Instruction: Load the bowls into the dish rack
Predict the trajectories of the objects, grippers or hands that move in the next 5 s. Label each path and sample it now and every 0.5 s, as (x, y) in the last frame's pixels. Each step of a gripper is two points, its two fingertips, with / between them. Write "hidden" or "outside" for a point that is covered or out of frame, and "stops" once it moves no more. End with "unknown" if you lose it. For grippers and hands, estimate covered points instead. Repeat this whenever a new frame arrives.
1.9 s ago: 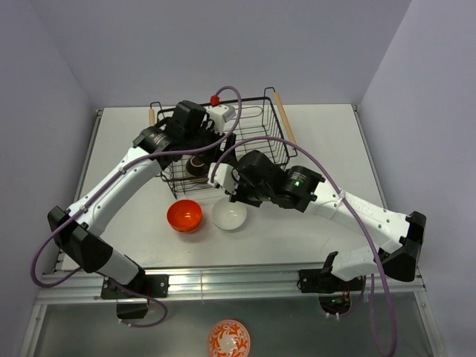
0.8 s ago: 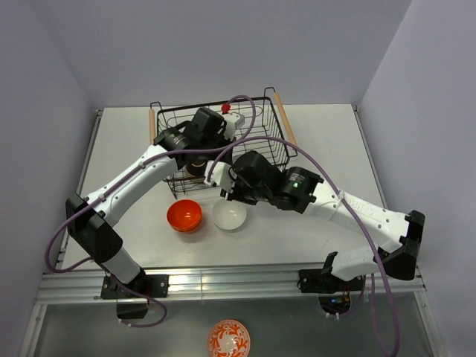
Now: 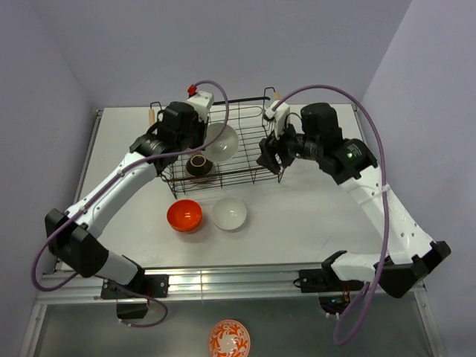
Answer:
white bowl: (220, 142) (222, 140) (227, 144) (230, 148) (231, 150) (231, 150) (231, 151) (233, 147) (243, 135) (251, 129) (254, 131)
robot's left gripper: (205, 135)/(205, 135) (210, 127)/(210, 127) (218, 128)/(218, 128) (222, 132)/(222, 132) (224, 133)/(224, 133) (222, 134)/(223, 134) (220, 126)/(227, 132) (212, 119)/(229, 132) (192, 112)/(216, 123) (180, 110)/(204, 118) (174, 111)/(199, 118)
robot's right gripper: (256, 161)/(268, 145) (244, 159)/(254, 142) (238, 153)/(249, 142) (236, 151)/(246, 142) (236, 153)/(243, 147) (235, 154)/(242, 149) (234, 155)/(241, 149) (236, 152)/(245, 146) (241, 138)/(256, 131) (249, 129)/(266, 120) (250, 138)/(264, 124)

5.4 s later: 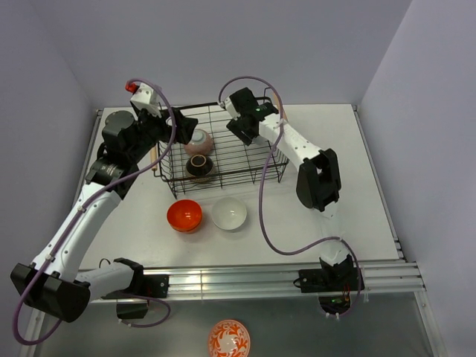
white bowl: (256, 132) hidden hidden hidden hidden hidden hidden hidden (249, 140) stops
robot's left gripper: (171, 113)/(196, 119) (168, 115)/(193, 121) (165, 115)/(191, 121) (163, 115)/(189, 120) (162, 116)/(187, 121) (159, 115)/(184, 120) (158, 115)/(183, 120) (157, 116)/(182, 120) (158, 117)/(182, 121) (159, 120)/(183, 124) (160, 121)/(184, 125)
robot's right gripper: (251, 139)/(263, 124) (251, 137)/(263, 121) (252, 139)/(261, 123) (252, 139)/(260, 122) (251, 139)/(259, 122) (251, 141)/(257, 124) (247, 148)/(254, 127) (245, 152)/(252, 131) (243, 145)/(253, 125) (238, 125)/(246, 114) (236, 139)/(236, 139)

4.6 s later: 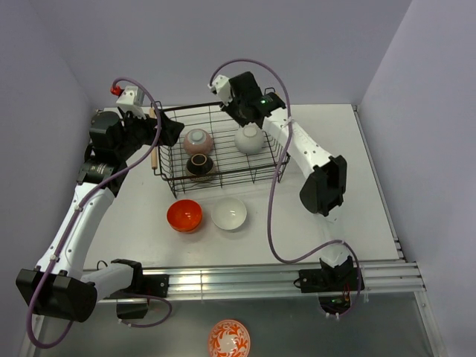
robot's left gripper: (159, 120)/(183, 124) (161, 121)/(184, 125) (164, 122)/(186, 127) (165, 125)/(187, 130) (167, 128)/(188, 134) (167, 127)/(188, 132) (172, 136)/(192, 144) (193, 165)/(200, 189) (226, 205)/(218, 227) (226, 214)/(219, 229) (224, 225)/(220, 232)
robot's right gripper: (238, 120)/(242, 115) (237, 141)/(237, 141) (246, 143)/(246, 143) (251, 140)/(251, 140) (240, 130)/(240, 130) (243, 140)/(243, 140) (244, 138)/(251, 134) (236, 104)/(257, 93) (271, 134)/(290, 128) (285, 144)/(305, 140) (284, 155)/(302, 153)

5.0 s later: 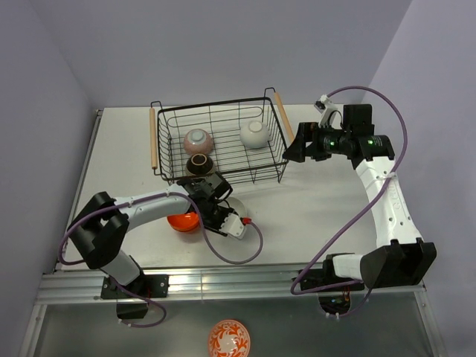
white bowl: (230, 213) (237, 216) (245, 200) (240, 189) (240, 185) (240, 184) (241, 185) (241, 186) (243, 166) (254, 124) (259, 118)
robot's left gripper: (224, 225)/(220, 232) (230, 237)/(230, 237) (241, 217)/(241, 218) (243, 206)/(243, 206) (246, 201)/(246, 201) (246, 201)/(246, 201) (247, 191)/(247, 204) (246, 188)/(247, 207) (243, 185)/(247, 214) (219, 127)/(241, 151) (194, 124)/(219, 135)
robot's right gripper: (284, 155)/(302, 153) (284, 161)/(301, 159) (274, 156)/(285, 153) (252, 180)/(262, 176) (243, 187)/(250, 184) (242, 186)/(249, 183) (243, 187)/(249, 184) (243, 186)/(250, 184) (246, 168)/(254, 167) (251, 125)/(267, 124) (250, 122)/(269, 118)

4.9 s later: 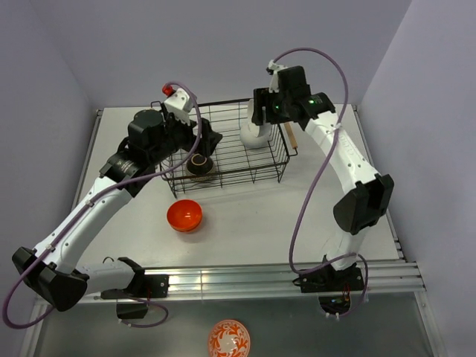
white bowl: (259, 118) hidden (258, 145) (260, 150) (260, 153) hidden hidden (255, 155) hidden hidden hidden
robot's left gripper: (197, 123)/(221, 135) (186, 132)/(211, 140) (179, 137)/(204, 144) (177, 139)/(203, 146) (176, 139)/(202, 147) (175, 141)/(201, 149) (174, 142)/(200, 150) (174, 143)/(199, 151) (174, 143)/(199, 151) (176, 144)/(201, 153) (179, 146)/(204, 155)
robot's right gripper: (253, 120)/(272, 117) (246, 134)/(264, 124) (248, 149)/(264, 137) (252, 153)/(268, 141) (257, 157)/(272, 145) (259, 159)/(273, 148) (254, 165)/(272, 150) (247, 166)/(266, 151) (255, 162)/(273, 147) (254, 168)/(270, 150) (254, 163)/(269, 146)

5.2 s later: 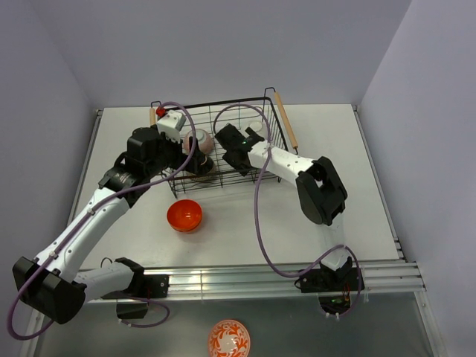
robot's left gripper: (180, 146)/(204, 155) (182, 146)/(206, 155) (185, 148)/(208, 157) (186, 146)/(205, 154) (185, 149)/(204, 156) (186, 150)/(205, 159) (189, 180)/(196, 201) (184, 211)/(185, 230) (184, 215)/(183, 230) (184, 220)/(183, 232) (185, 224)/(184, 229)
robot's right gripper: (251, 167)/(266, 149) (252, 167)/(270, 151) (238, 153)/(256, 140) (238, 162)/(243, 159) (248, 160)/(254, 156) (248, 163)/(258, 158) (232, 132)/(251, 121) (254, 142)/(271, 134) stops

